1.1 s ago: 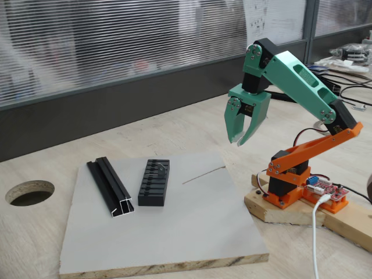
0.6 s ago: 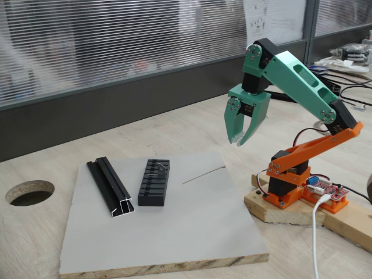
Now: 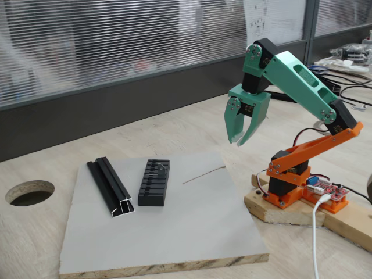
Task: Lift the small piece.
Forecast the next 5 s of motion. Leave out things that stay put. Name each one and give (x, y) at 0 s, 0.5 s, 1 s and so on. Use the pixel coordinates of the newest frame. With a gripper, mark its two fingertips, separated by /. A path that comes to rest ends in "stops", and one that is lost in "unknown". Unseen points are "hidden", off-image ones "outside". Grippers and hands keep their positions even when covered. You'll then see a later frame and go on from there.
gripper: (240, 148)/(246, 150) (240, 148)/(246, 150) (240, 154)/(246, 155) (183, 136)/(189, 138) (159, 151)/(164, 149) (150, 161)/(154, 159) (152, 156)/(156, 153) (152, 156)/(155, 153) (155, 160)/(158, 157) (160, 166)/(163, 162) (159, 166)/(167, 153)

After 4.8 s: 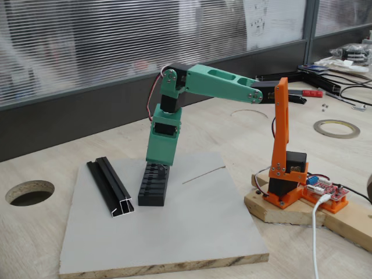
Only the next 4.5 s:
small metal piece: (160, 171) (160, 171) (160, 171) hidden hidden hidden hidden hidden hidden (168, 120)
gripper: (159, 167)/(166, 155) (160, 173)/(169, 159) (148, 176)/(157, 161) (151, 182)/(160, 167) (159, 184)/(168, 169) (159, 185)/(167, 171) (161, 185)/(161, 184) (158, 178)/(159, 177) (155, 147)/(156, 145) (169, 131)/(170, 130)

